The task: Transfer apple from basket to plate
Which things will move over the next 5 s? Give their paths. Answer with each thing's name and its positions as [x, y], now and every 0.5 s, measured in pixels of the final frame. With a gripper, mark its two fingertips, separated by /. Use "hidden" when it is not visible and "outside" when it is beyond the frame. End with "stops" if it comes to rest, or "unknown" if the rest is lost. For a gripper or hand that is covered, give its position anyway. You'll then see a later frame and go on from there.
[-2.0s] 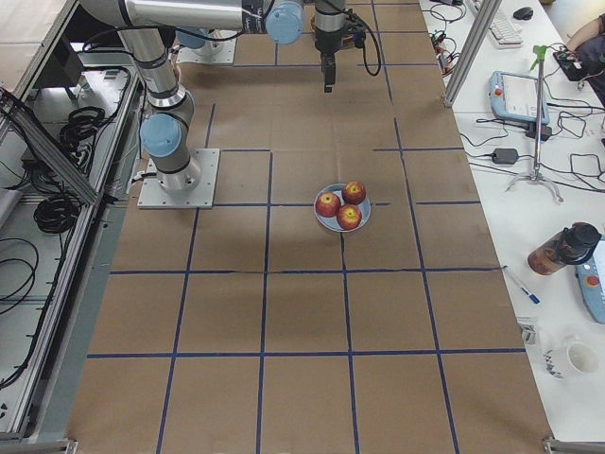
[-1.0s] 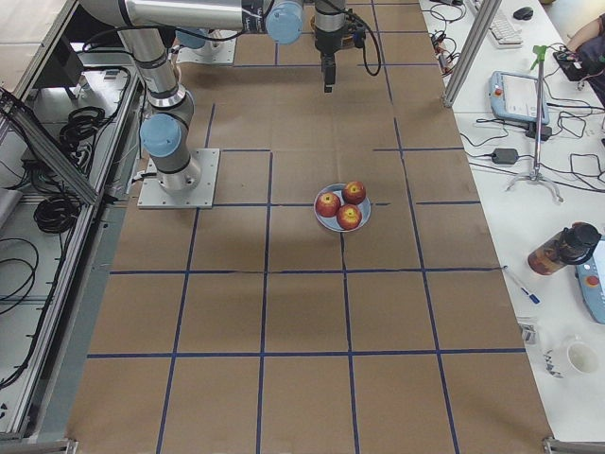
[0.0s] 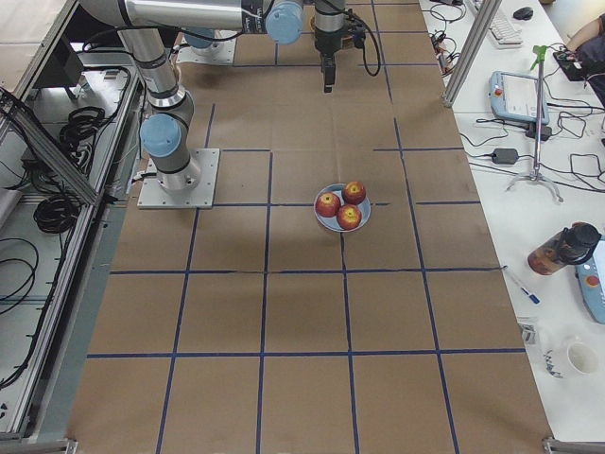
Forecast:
red-yellow apple: hidden hidden hidden hidden hidden hidden [333, 64] [337, 77] [341, 93] stops
robot's left gripper: outside/[320, 3] [342, 8]/[333, 18] [345, 19]/[336, 29] [342, 27]/[335, 35] [342, 25]/[337, 31] [342, 26]/[338, 32] [333, 55]/[330, 63] [337, 82]/[335, 90] [342, 96]/[339, 104] [342, 93]/[339, 104] [343, 56]/[339, 70]

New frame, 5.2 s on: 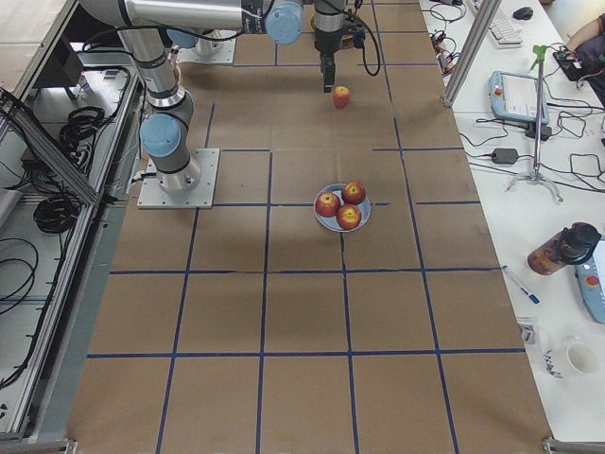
red-yellow apple: [341, 96] [341, 96] [341, 96] [341, 96] [341, 96] [341, 96] [341, 96] [341, 96] [344, 94] [353, 109] [359, 127]
robot's left gripper: [337, 31]/[333, 43] outside outside stops
robot's right gripper: [325, 74]/[327, 92] [327, 71]/[329, 89] [331, 61]/[333, 78] [332, 59]/[334, 75] [334, 72]/[335, 86] [337, 86]/[339, 100] [340, 92]/[341, 106] [341, 95]/[342, 107] [343, 88]/[344, 96] [351, 88]/[352, 97] [360, 128]/[363, 138]

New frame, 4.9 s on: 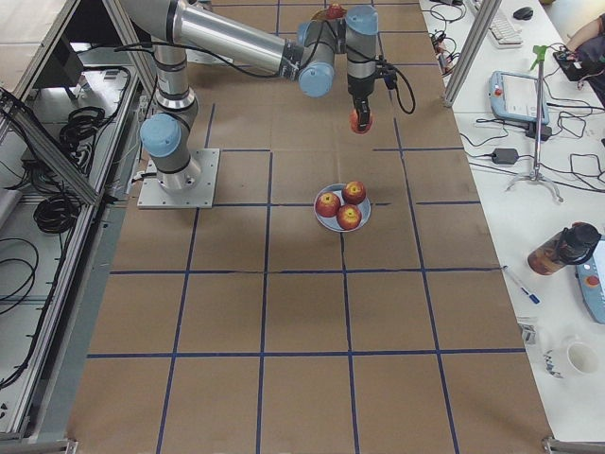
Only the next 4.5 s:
red-yellow apple: [360, 121] [354, 149] [349, 178] [346, 189] stops
robot's right gripper: [359, 120]/[361, 129] [357, 162]/[361, 174] [348, 182]/[352, 194] [344, 189]/[349, 201] [344, 186]/[351, 206] [351, 166]/[360, 188] [340, 119]/[345, 142] [328, 87]/[328, 107] [327, 74]/[327, 93] [328, 74]/[328, 93]

